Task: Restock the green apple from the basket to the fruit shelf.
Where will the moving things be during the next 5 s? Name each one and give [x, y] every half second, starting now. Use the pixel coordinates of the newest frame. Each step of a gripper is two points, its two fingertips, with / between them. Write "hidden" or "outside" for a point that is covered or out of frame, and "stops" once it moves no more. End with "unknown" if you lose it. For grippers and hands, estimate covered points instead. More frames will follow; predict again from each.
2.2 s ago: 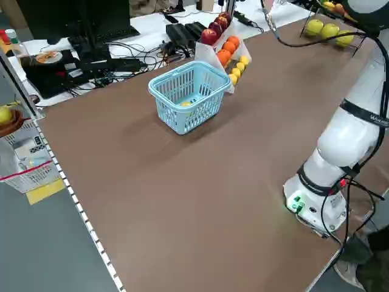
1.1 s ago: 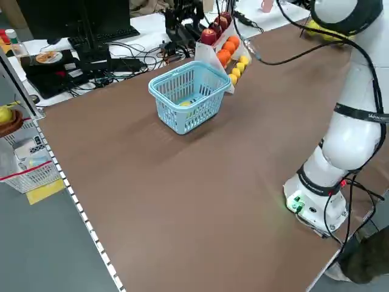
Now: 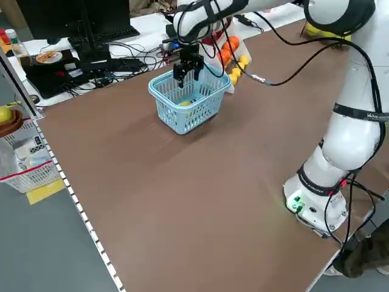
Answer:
green apple: [185, 109] [185, 109] [185, 109] [185, 109] [185, 109] [185, 109] [185, 109] [185, 109] [187, 94] [189, 68] [217, 44]
black robot gripper: [181, 87]/[197, 80] [182, 95]/[198, 88] [182, 104]/[199, 96] [183, 111]/[200, 102] [182, 111]/[198, 104] [181, 111]/[197, 105] [180, 112]/[195, 105] [180, 112]/[193, 106] [181, 96]/[194, 90] [183, 70]/[196, 63] [212, 46]/[224, 38]

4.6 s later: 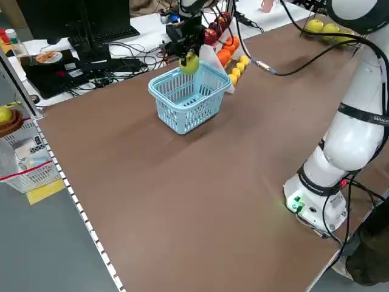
green apple: [189, 63] [224, 39] [259, 15] [288, 12] [298, 14] [304, 18] [307, 20] [309, 20] [311, 22] [313, 25] [315, 27]
black robot gripper: [184, 65]/[196, 57] [219, 41]/[230, 33] [254, 18]/[264, 10] [286, 16]/[293, 7] [298, 18]/[303, 9] [304, 22]/[309, 13] [306, 24]/[313, 14] [306, 26]/[316, 14] [292, 22]/[300, 11] [278, 18]/[284, 8] [262, 15]/[268, 7]

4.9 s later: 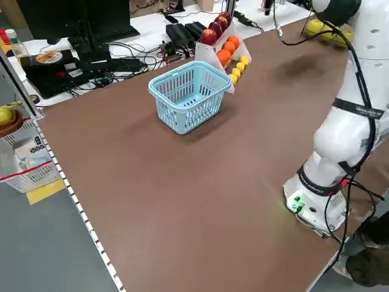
black robot gripper: [267, 15]/[272, 6] [245, 18]/[254, 9] [228, 21]/[240, 12] outside outside outside outside outside outside outside outside

